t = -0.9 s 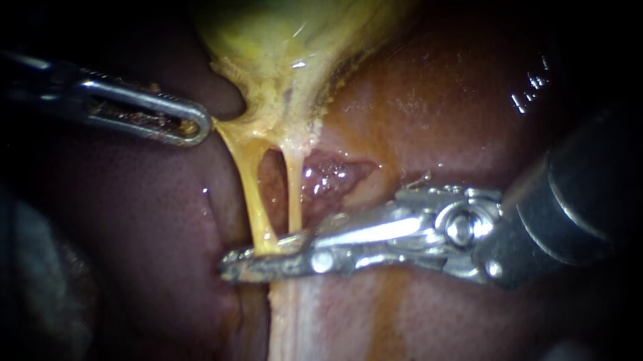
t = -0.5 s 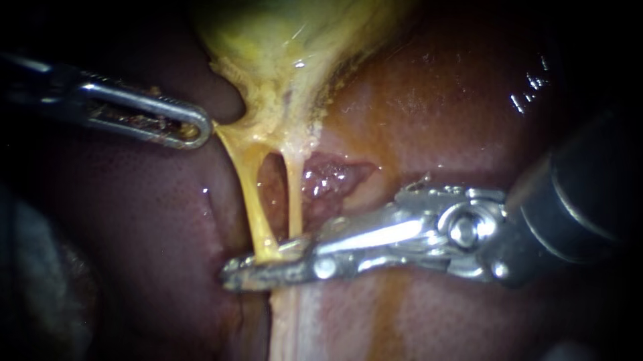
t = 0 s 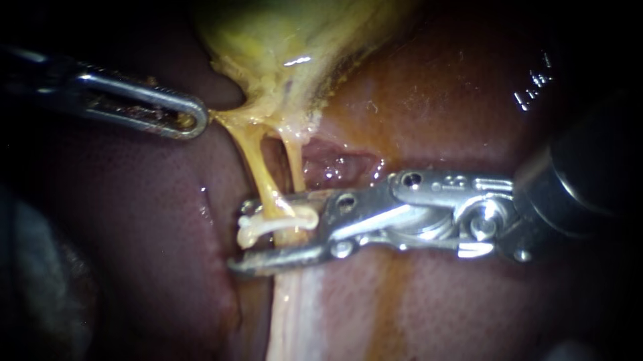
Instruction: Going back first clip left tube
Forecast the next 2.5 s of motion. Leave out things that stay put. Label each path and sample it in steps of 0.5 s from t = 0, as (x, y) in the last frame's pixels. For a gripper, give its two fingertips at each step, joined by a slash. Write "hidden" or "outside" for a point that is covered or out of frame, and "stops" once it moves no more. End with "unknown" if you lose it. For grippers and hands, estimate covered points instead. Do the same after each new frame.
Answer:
white surgical clip: (275, 225) (267, 231) (268, 231) (268, 231) (277, 241) (284, 250)
gallbladder with two tubes: (292, 72) (292, 73) (292, 74) (292, 74) (299, 78) (304, 80)
left gripper: (207, 116)/(204, 123) (208, 117)/(204, 124) (208, 119)/(204, 126) (209, 120)/(205, 127) (242, 130)/(238, 137) (268, 138)/(264, 145)
right gripper: (228, 267)/(242, 208) (242, 240)/(265, 178) (317, 241)/(327, 171) (392, 242)/(389, 163) (401, 241)/(398, 163) (409, 241)/(406, 163)

